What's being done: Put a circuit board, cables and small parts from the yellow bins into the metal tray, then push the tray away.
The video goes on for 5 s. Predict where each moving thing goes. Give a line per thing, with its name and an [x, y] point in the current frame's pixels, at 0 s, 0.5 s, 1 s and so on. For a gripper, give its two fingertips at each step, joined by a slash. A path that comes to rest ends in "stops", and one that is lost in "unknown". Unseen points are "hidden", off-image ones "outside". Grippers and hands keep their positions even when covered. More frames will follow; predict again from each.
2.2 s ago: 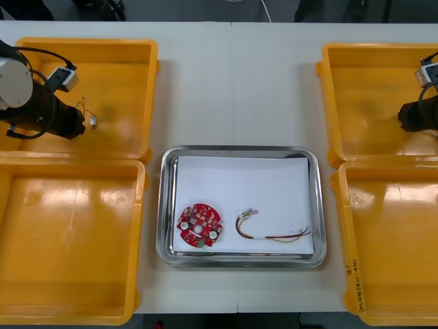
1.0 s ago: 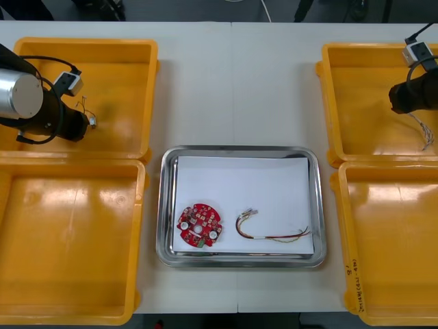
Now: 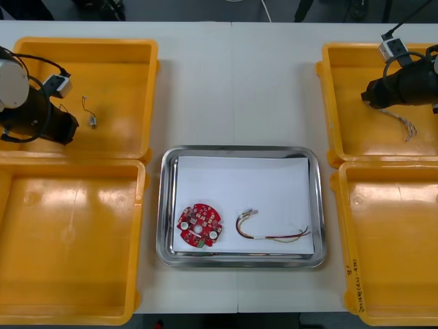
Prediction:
small silver part with wires: [65, 121] [57, 109] hidden hidden hidden hidden hidden hidden [209, 169] stops
robot's left gripper: [72, 135]/[68, 134] [58, 127]/[54, 125] [92, 124]/[88, 124] [159, 126]/[154, 125] [201, 154]/[198, 153] [211, 172]/[208, 171] [216, 174]/[205, 171] [222, 174]/[201, 169] [196, 152]/[173, 148] [141, 123]/[116, 123] [118, 114]/[94, 118]
robot's right gripper: [360, 97]/[376, 92] [353, 103]/[369, 97] [358, 99]/[374, 92] [367, 98]/[381, 87] [377, 96]/[392, 85] [381, 96]/[397, 89] [385, 106]/[400, 95] [388, 117]/[403, 107] [388, 118]/[403, 107] [384, 116]/[399, 106] [381, 119]/[396, 110]

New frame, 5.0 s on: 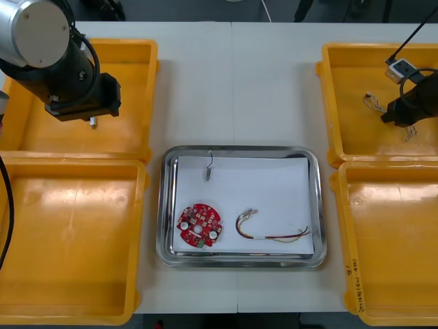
small silver part with wires: [91, 117] [91, 117] [91, 117] [91, 117] [91, 117] [91, 117] [91, 117] [91, 117] [88, 114] [82, 109] [76, 104]
black and white twisted cable: [392, 116] [389, 114] [397, 105] [405, 97] [413, 88] [364, 100] [313, 123] [286, 146] hidden hidden hidden
robot's left gripper: [118, 114]/[94, 118] [113, 105]/[91, 108] [107, 103]/[85, 104] [100, 104]/[78, 106] [97, 109]/[77, 110] [102, 117]/[82, 118] [105, 115]/[85, 116] [107, 118]/[87, 120] [100, 119]/[96, 119] [100, 120]/[96, 121] [88, 103]/[83, 103]
robot's right gripper: [381, 119]/[396, 110] [386, 115]/[387, 114] [386, 105]/[387, 104] [397, 83]/[397, 83] [405, 84]/[405, 84] [360, 87]/[360, 87] [304, 123]/[304, 123] [279, 142]/[279, 142] [274, 164]/[274, 163] [264, 183]/[264, 182] [262, 185]/[262, 185]

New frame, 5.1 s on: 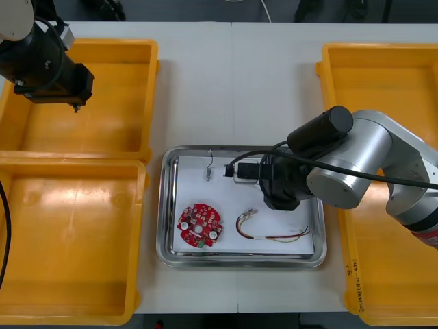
small silver part with wires: [75, 103] [90, 101] [99, 100] [101, 99] [101, 99] [101, 99] [102, 100] [102, 100] [106, 101] [111, 103] [140, 120]
robot's left gripper: [86, 103]/[81, 103] [100, 101]/[95, 101] [111, 99]/[107, 98] [111, 99]/[107, 98] [112, 99]/[107, 98] [112, 99]/[107, 99] [112, 99]/[108, 99] [113, 99]/[108, 99] [114, 100]/[109, 99] [121, 103]/[117, 103] [149, 119]/[145, 119]
robot's right gripper: [261, 186]/[261, 185] [258, 183]/[258, 183] [267, 179]/[267, 179] [268, 188]/[268, 171] [267, 192]/[266, 170] [275, 186]/[278, 165] [302, 158]/[315, 141] [348, 106]/[370, 98] [411, 119]/[437, 116] [437, 151]/outside outside

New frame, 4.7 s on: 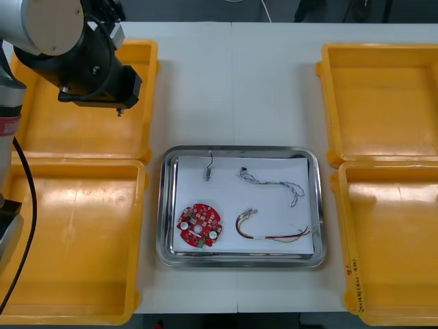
small silver part with wires: [119, 106] [155, 129] [186, 151] [201, 164] hidden hidden [209, 182] stops
robot's left gripper: [129, 106]/[125, 106] [162, 131]/[158, 131] [196, 152]/[192, 152] [213, 174]/[209, 174] [213, 179]/[208, 179] [213, 177]/[209, 177] [222, 178]/[201, 175] [223, 177]/[201, 174] [211, 161]/[188, 160] [183, 137]/[158, 139] [148, 111]/[123, 113]
robot's right gripper: outside outside outside outside outside outside outside outside [437, 155]/outside [415, 155]/outside [373, 156]/[395, 150]

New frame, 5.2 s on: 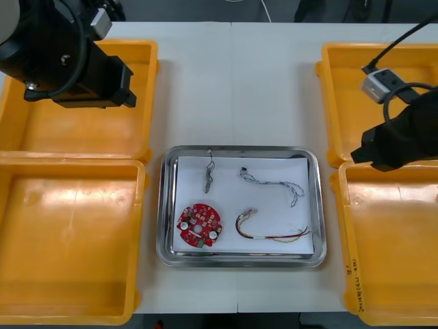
robot's left gripper: [135, 106]/[110, 106] [104, 133]/[79, 133] [60, 145]/[34, 145] [33, 162]/[5, 162] stops
robot's right gripper: [350, 160]/[370, 150] [294, 194]/[308, 174] [263, 224]/[273, 201] [249, 253]/[254, 228] [249, 276]/[250, 250] [233, 275]/[234, 250] [234, 276]/[235, 251] [232, 273]/[233, 248] [233, 270]/[234, 246] [235, 269]/[235, 248] [236, 266]/[236, 259]

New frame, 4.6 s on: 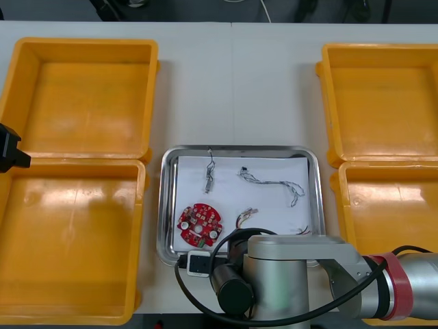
small silver part with wires: [209, 169] [210, 168] [210, 162] [209, 152] [208, 142] [208, 128] [209, 113] [209, 99] [210, 86] [209, 76] [208, 67]
small silver part with wires: [209, 182] [210, 181] [210, 175] [209, 165] [208, 156] [208, 142] [209, 127] [209, 113] [209, 99] [209, 89] [208, 81]
black and white twisted cable: [274, 184] [275, 184] [274, 178] [273, 167] [272, 157] [271, 143] [269, 127] [269, 114] [268, 101] [266, 92] [266, 83]
metal tray lined with white paper: [241, 206] [242, 205] [242, 199] [241, 188] [241, 178] [240, 162] [240, 146] [239, 131] [239, 117] [238, 106] [237, 97]
round red circuit board: [200, 225] [201, 225] [201, 218] [201, 207] [201, 197] [201, 181] [201, 165] [201, 150] [202, 136] [201, 125] [200, 115]
red, black and yellow cable: [267, 231] [268, 230] [268, 223] [267, 212] [266, 200] [265, 185] [264, 168] [263, 154] [263, 140] [261, 129] [260, 120]
robot's right gripper: [235, 268]/[236, 250] [236, 266]/[236, 259] [238, 265]/[238, 258] [236, 252]/[236, 246] [237, 235]/[237, 229] [238, 215]/[237, 210] [236, 200]/[236, 195] [236, 181]/[236, 176] [235, 166]/[235, 162] [234, 154]/[234, 150] [232, 144]/[232, 139]

